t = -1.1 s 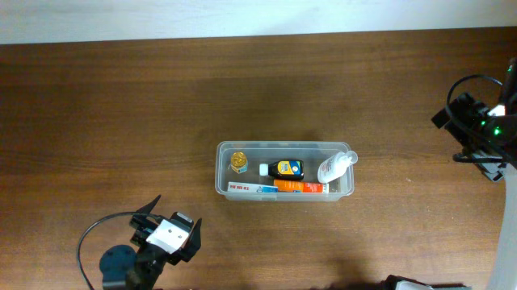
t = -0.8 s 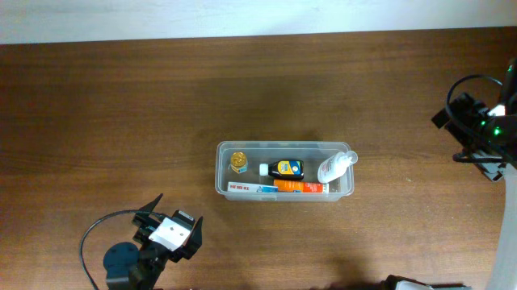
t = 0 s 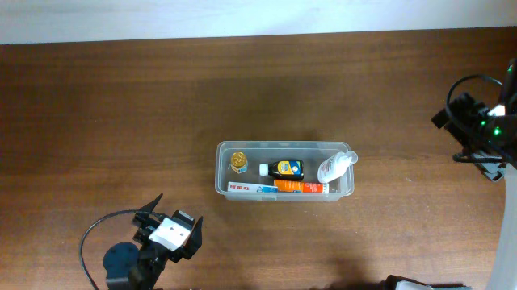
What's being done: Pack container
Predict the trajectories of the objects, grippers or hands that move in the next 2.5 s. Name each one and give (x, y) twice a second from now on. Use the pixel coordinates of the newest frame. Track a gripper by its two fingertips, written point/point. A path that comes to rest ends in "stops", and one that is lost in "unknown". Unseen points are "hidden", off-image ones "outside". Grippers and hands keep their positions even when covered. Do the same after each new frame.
robot's right gripper: (442, 119)/(478, 155) (451, 99)/(490, 134) (418, 181)/(453, 210) (404, 192)/(438, 216) (397, 194)/(429, 217) (397, 194)/(429, 217)

